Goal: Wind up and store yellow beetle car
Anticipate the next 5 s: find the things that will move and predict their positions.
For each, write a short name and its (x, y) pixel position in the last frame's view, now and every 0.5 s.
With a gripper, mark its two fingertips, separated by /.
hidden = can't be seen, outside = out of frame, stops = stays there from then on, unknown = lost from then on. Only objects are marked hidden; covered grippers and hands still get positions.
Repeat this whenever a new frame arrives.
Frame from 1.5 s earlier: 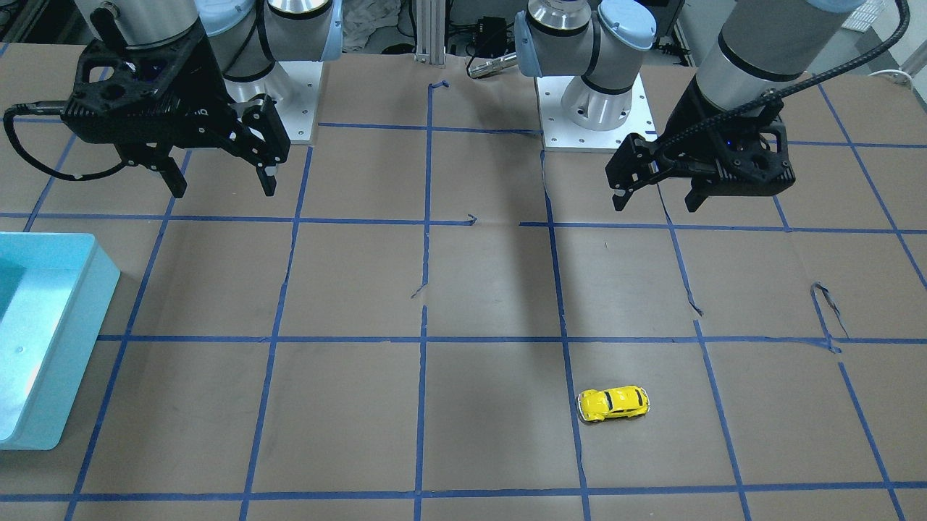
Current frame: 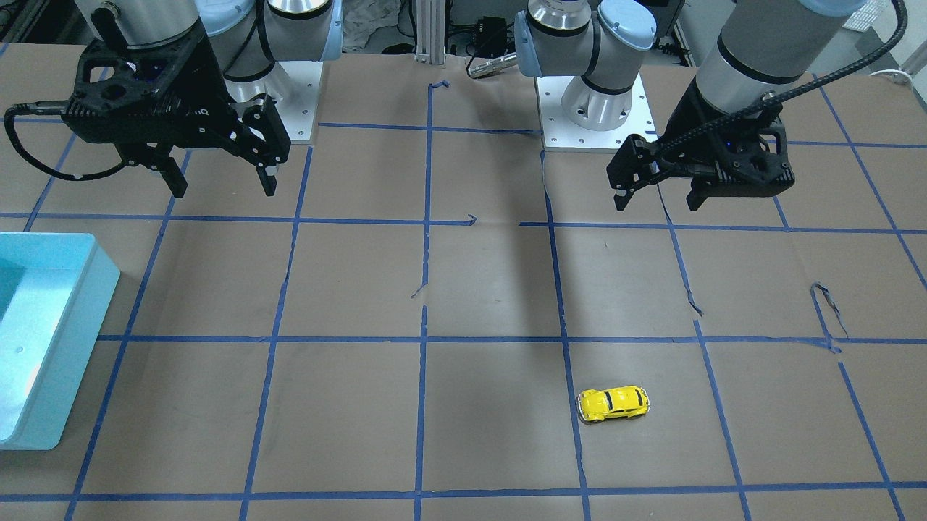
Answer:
robot's left gripper: (685, 206)/(620, 206) (693, 203)/(626, 204) (694, 202)/(627, 203) (693, 202)/(627, 204) (692, 203)/(626, 205) (691, 203)/(625, 205) (690, 201)/(625, 203) (689, 204)/(623, 206) (685, 219)/(626, 232) (673, 244)/(639, 285) (652, 285)/(645, 338)

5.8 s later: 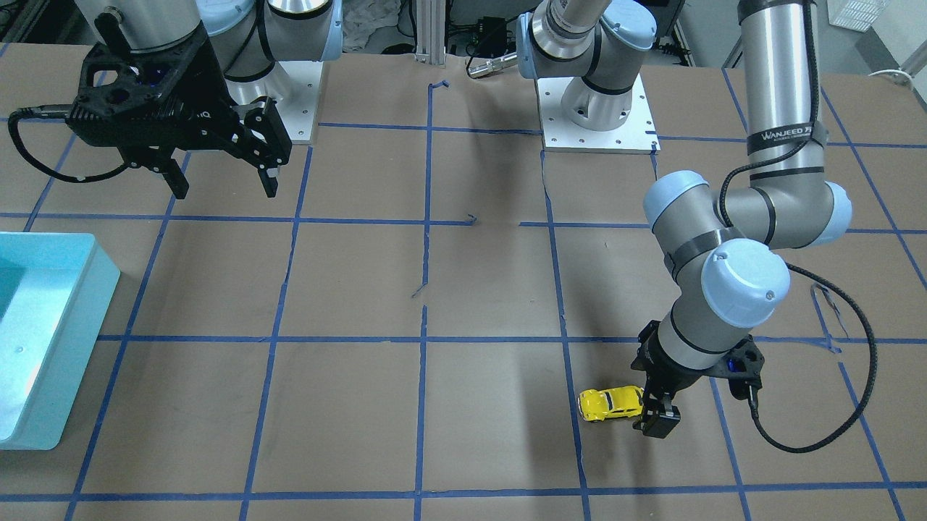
yellow beetle toy car: (613, 404) (613, 404) (613, 405) (614, 406) (614, 407) (599, 402) (582, 397) (565, 392) (576, 393) (593, 396) (610, 398)
robot's left gripper: (637, 369)/(640, 423) (622, 377)/(629, 431) (617, 376)/(627, 429) (614, 379)/(625, 426) (614, 395)/(621, 421) (602, 395)/(607, 421) (564, 385)/(567, 411) (562, 381)/(563, 407) (577, 385)/(578, 410) (594, 387)/(596, 412) (611, 388)/(613, 413)

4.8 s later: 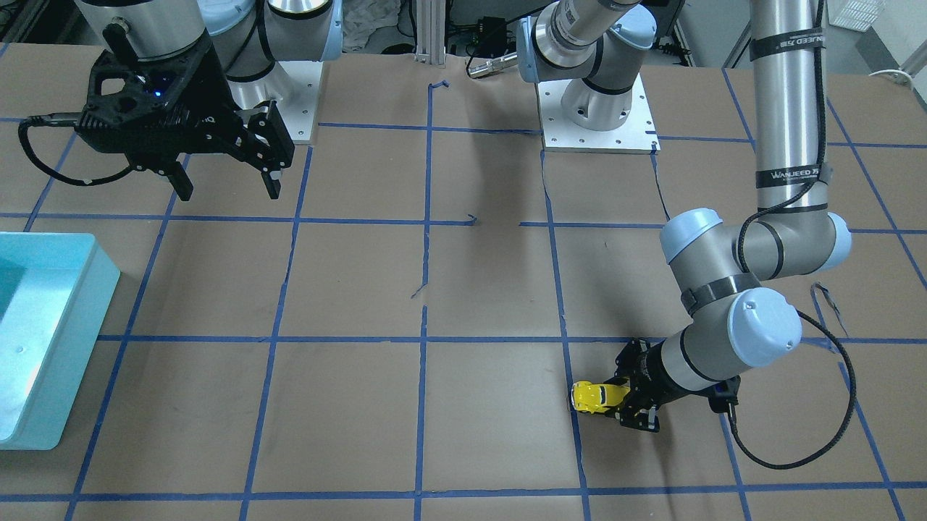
yellow beetle toy car: (605, 398) (618, 398) (631, 398) (632, 397) (620, 396) (573, 390) (442, 375) (312, 359) (220, 349) (161, 344) (138, 342)
robot's left gripper: (606, 388)/(608, 413) (620, 388)/(622, 413) (632, 389)/(634, 414) (641, 388)/(643, 413) (641, 386)/(644, 418) (644, 383)/(647, 420) (658, 359)/(654, 395) (713, 298)/(674, 333) (704, 254)/(645, 270) (707, 229)/(642, 238) (677, 214)/(609, 217)

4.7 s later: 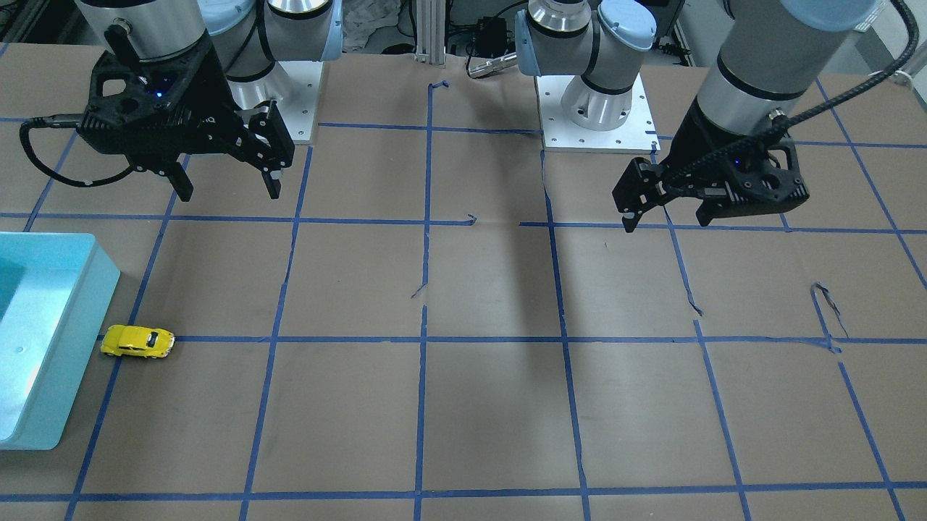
yellow beetle toy car: (138, 342) (138, 342) (138, 342) (138, 342) (138, 342) (138, 342) (138, 342) (138, 341) (138, 336) (128, 331) (65, 331)
robot's left gripper: (695, 221)/(628, 227) (672, 211)/(604, 213) (668, 205)/(601, 207) (668, 204)/(601, 205) (669, 201)/(602, 203) (670, 200)/(603, 202) (664, 202)/(598, 203) (665, 195)/(598, 195) (667, 194)/(600, 192) (672, 195)/(604, 193) (676, 193)/(607, 192)
robot's right gripper: (274, 193)/(193, 196) (278, 198)/(202, 214) (270, 236)/(207, 258) (275, 262)/(228, 294) (201, 283)/(172, 329) (150, 303)/(128, 352) (148, 310)/(129, 358) (149, 312)/(134, 354) (150, 323)/(143, 347) (132, 319)/(124, 346) (34, 303)/(20, 330)

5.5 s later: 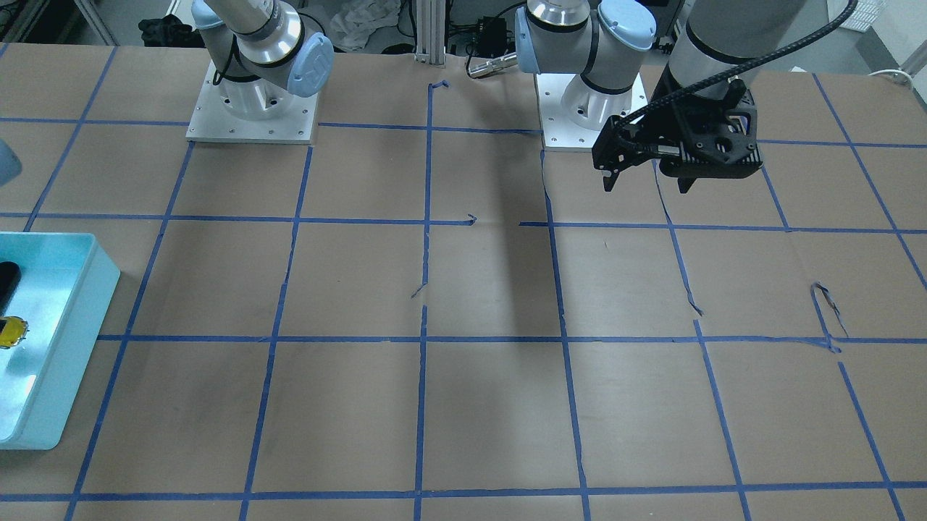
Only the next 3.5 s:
yellow beetle toy car: (0, 331) (8, 333) (16, 334) stops
robot's right gripper: outside (17, 319)/(4, 344) (14, 291)/outside (22, 241)/outside (79, 194)/outside (195, 182)/(111, 207) (239, 180)/(156, 190) (264, 177)/(183, 178)

